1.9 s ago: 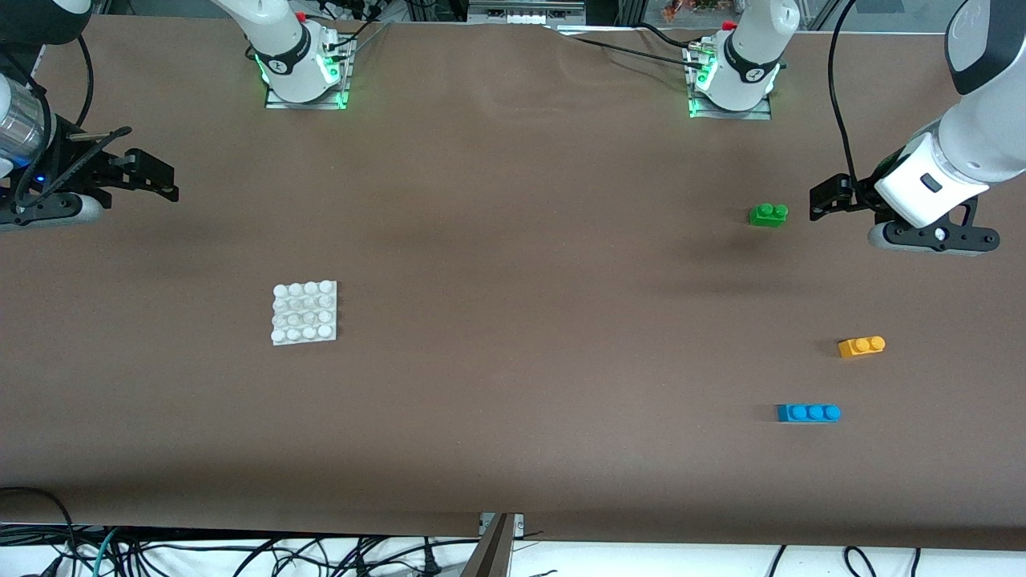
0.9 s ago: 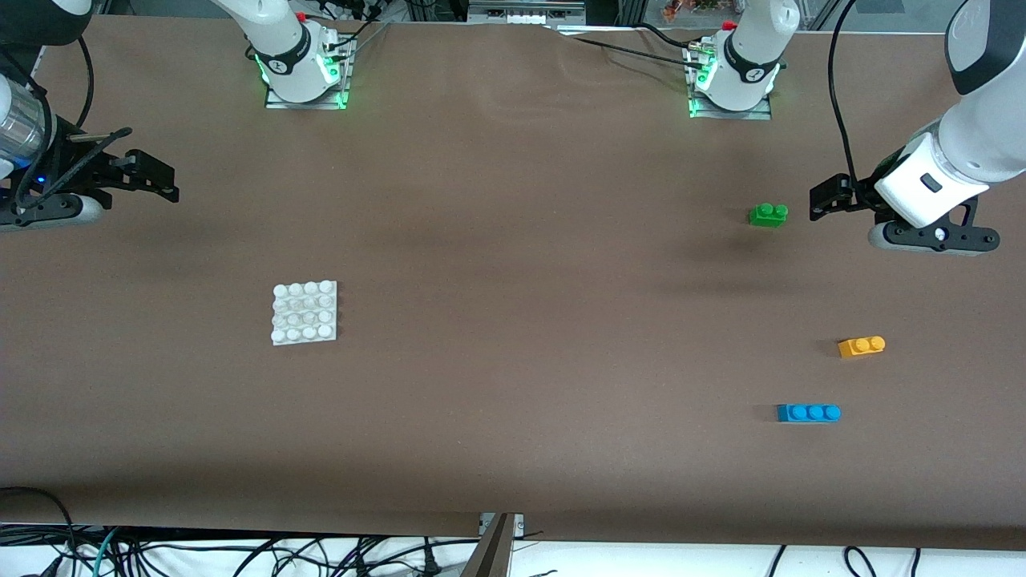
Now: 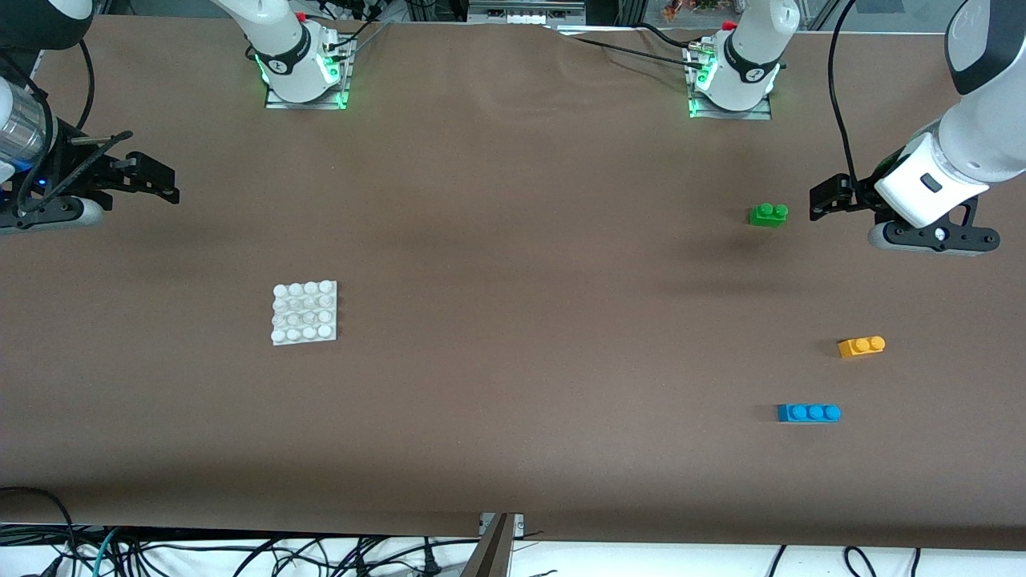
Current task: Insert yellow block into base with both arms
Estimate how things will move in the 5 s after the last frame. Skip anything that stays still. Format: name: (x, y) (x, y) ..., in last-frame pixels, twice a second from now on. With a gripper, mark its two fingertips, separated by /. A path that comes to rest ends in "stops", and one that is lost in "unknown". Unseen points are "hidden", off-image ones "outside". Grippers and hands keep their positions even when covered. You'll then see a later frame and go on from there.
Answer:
robot's right gripper: (113, 203)/(174, 197) (112, 203)/(173, 197) (108, 204)/(169, 198) (107, 204)/(168, 198) (116, 210)/(175, 205) (135, 228)/(192, 223) (170, 267)/(223, 261) (222, 298)/(268, 293) (246, 310)/(288, 305) (252, 312)/(293, 308) (255, 314)/(296, 311)

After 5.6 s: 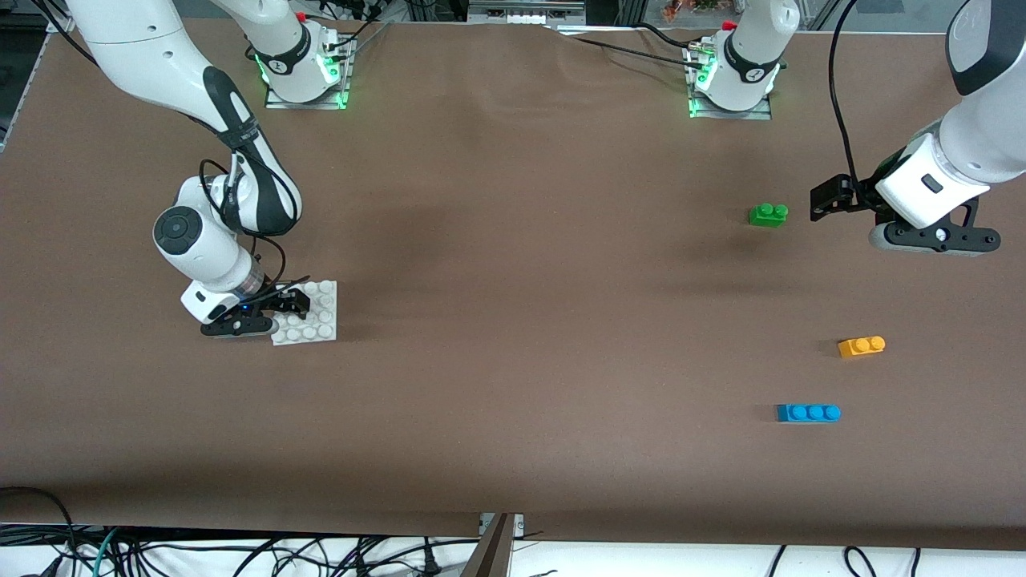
white studded base: (305, 313) (304, 313) (303, 313) (309, 313) (337, 315) (392, 314) (455, 316) (495, 313) (513, 304) (532, 294) (543, 288)
robot's right gripper: (261, 318)/(301, 315) (263, 318)/(302, 315) (270, 319)/(298, 317) (270, 319)/(298, 317) (298, 323)/(325, 321) (362, 320)/(389, 319) (423, 320)/(449, 320) (464, 317)/(490, 317) (499, 303)/(525, 300) (511, 297)/(539, 293) (483, 292)/(526, 291)

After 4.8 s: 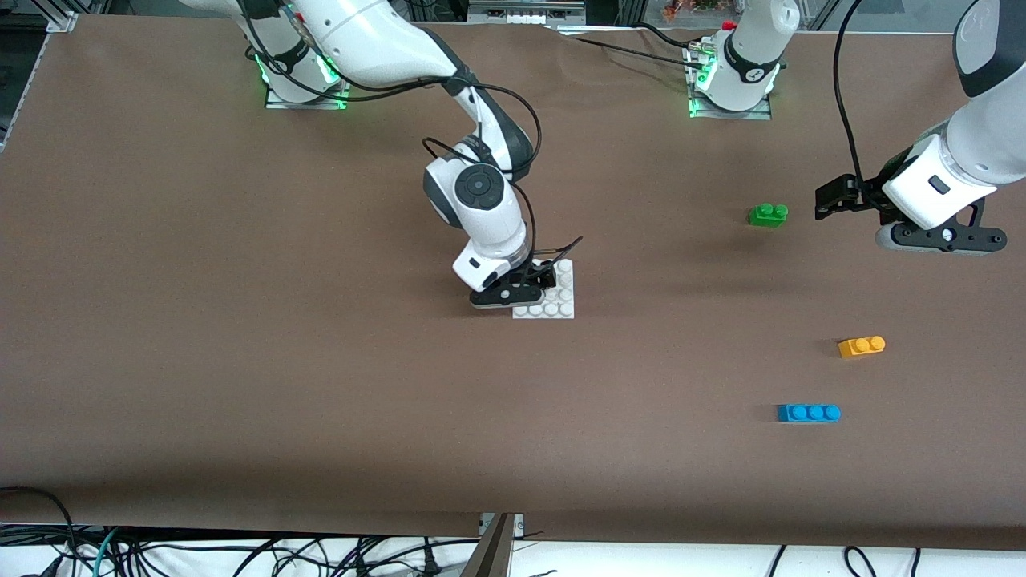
yellow block: (861, 346) (861, 346) (861, 346) (861, 346) (861, 346) (861, 346) (861, 346) (861, 346) (861, 349) (876, 358) (820, 337)
robot's left gripper: (818, 214)/(879, 218) (826, 219)/(886, 222) (889, 269)/(944, 263) (890, 343)/(938, 337) (869, 352)/(915, 348) (865, 347)/(910, 341) (847, 346)/(889, 339) (844, 345)/(886, 337) (848, 346)/(876, 340) (866, 357)/(897, 353) (814, 329)/(851, 331)
robot's right gripper: (503, 294)/(540, 292) (371, 294)/(421, 295) (208, 229)/(261, 227) (137, 206)/(197, 203) (129, 205)/(189, 202) (109, 200)/(172, 198) (102, 202)/(164, 201) (94, 201)/(156, 202) (95, 200)/(157, 201) (101, 191)/(163, 192) (101, 191)/(163, 191)

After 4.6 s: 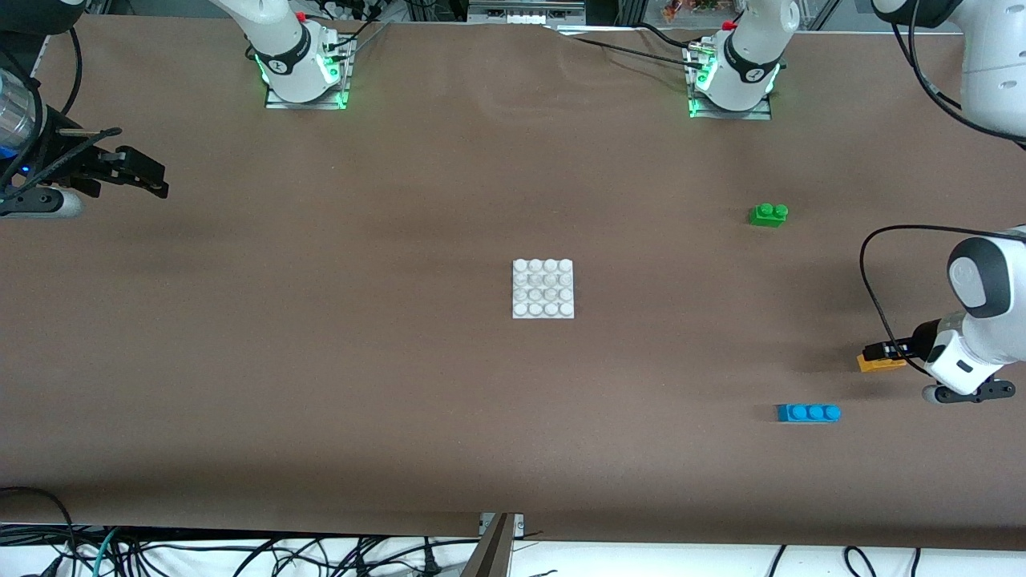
yellow block: (880, 361) (811, 333) hidden hidden hidden hidden hidden hidden hidden hidden hidden
robot's left gripper: (868, 356)/(900, 353) (784, 322)/(822, 324) (629, 273)/(666, 274) (556, 261)/(589, 263) (539, 274)/(570, 274) (526, 274)/(556, 273) stops

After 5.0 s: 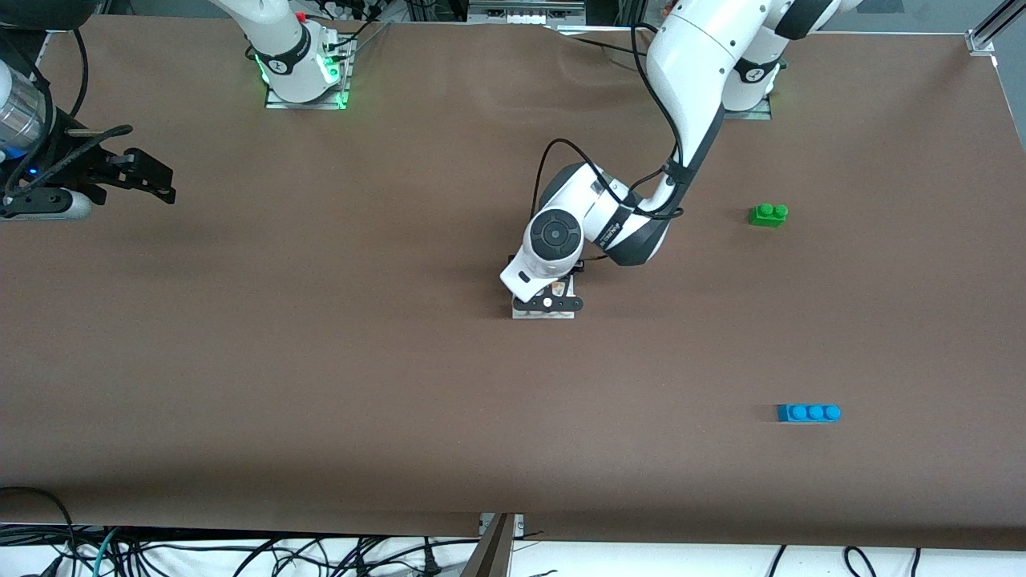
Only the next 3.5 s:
robot's left gripper: (528, 270)/(558, 271) (528, 270)/(558, 270) (522, 267)/(561, 268) (525, 266)/(568, 267) (586, 277)/(637, 271) (687, 257)/(744, 253) (787, 239)/(848, 245) (821, 211)/(881, 217)
robot's right gripper: (107, 198)/(170, 197) (117, 204)/(182, 201) (128, 206)/(194, 201) (130, 206)/(195, 200) (129, 204)/(195, 199) (145, 204)/(211, 195) stops

